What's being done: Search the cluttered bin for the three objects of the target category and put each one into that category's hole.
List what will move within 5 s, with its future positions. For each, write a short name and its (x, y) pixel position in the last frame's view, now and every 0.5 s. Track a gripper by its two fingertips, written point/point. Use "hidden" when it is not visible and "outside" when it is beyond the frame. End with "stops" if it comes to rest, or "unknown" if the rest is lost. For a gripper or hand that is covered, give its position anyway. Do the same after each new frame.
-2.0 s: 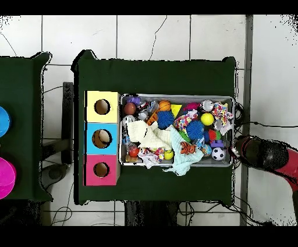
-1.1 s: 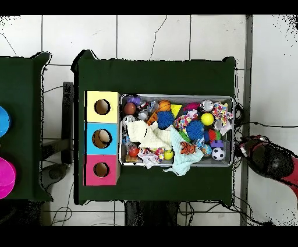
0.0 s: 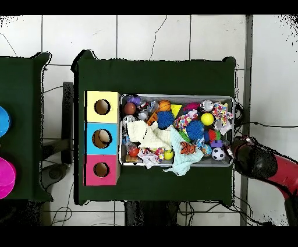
gripper: (227, 144)/(235, 139) (220, 146)/(228, 141) (214, 149)/(221, 144) (200, 156)/(207, 150) (192, 160)/(199, 155) (192, 159)/(199, 154) (191, 157)/(198, 152) (191, 155)/(198, 151) (190, 154)/(198, 150) (192, 152)/(200, 148) (193, 151)/(200, 147)

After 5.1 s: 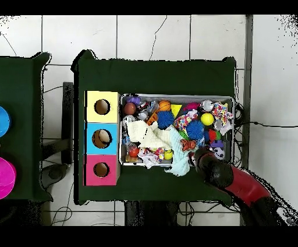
orange striped tiger toy: (188, 145) (189, 141) (189, 139) (188, 137) (188, 137) (189, 138) (189, 138) (189, 138) (188, 138) (187, 140) (185, 141)
gripper: (193, 152)/(200, 147) (193, 148)/(201, 144) (195, 146)/(203, 142) (195, 145)/(202, 140) (191, 146)/(199, 141) (194, 145)/(202, 140) (199, 141)/(207, 136) (200, 139)/(208, 134) (199, 137)/(206, 132) (194, 137)/(201, 132) (189, 143)/(196, 138)

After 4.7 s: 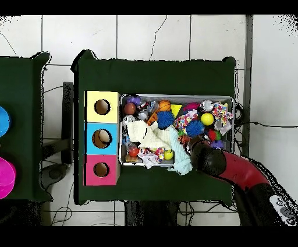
orange striped tiger toy: (186, 140) (184, 142) (180, 143) (179, 143) (180, 143) (182, 143) (182, 142) (183, 142) (184, 140) (186, 138) (185, 137)
gripper: (190, 141)/(197, 136) (187, 145)/(195, 140) (180, 147)/(187, 142) (180, 146)/(187, 141) (181, 147)/(188, 142) (185, 145)/(185, 145) (186, 144)/(186, 144) (186, 144)/(186, 143) (189, 142)/(189, 142) (190, 138)/(191, 138) (192, 135)/(192, 134)

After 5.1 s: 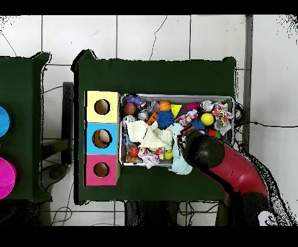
orange striped tiger toy: (185, 137) (181, 137) (173, 139) (160, 141) (134, 138) (102, 143) (79, 159) (76, 177) (95, 179) (116, 177) (116, 177)
gripper: (192, 135)/(192, 135) (187, 135)/(187, 135) (179, 139)/(179, 139) (164, 138)/(164, 139) (137, 137)/(138, 138) (104, 144)/(104, 144) (87, 156)/(87, 156) (80, 174)/(80, 175) (98, 177)/(98, 177) (119, 174)/(120, 174) (121, 174)/(122, 175)

